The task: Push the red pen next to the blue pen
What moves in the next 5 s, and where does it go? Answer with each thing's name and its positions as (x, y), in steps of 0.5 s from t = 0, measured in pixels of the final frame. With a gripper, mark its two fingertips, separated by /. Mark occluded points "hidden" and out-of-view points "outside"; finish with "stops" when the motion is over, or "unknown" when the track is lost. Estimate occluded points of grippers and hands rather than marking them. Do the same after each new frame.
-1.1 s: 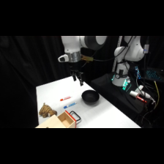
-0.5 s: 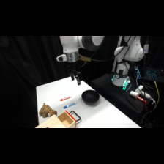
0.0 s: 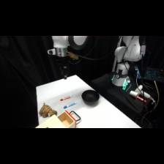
red pen: (66, 99) (66, 99) (66, 99) (66, 99) (66, 99) (66, 99) (66, 99) (66, 99) (67, 100) (67, 101) (68, 103)
robot gripper: (65, 79)/(62, 75) (61, 81)/(59, 77) (60, 84)/(59, 80) (62, 87)/(61, 84) (64, 90)/(62, 87) (65, 93)/(63, 89) (66, 95)/(64, 91) (67, 97)/(64, 92) (68, 98)/(65, 94) (69, 99)/(66, 95) (71, 101)/(67, 96)

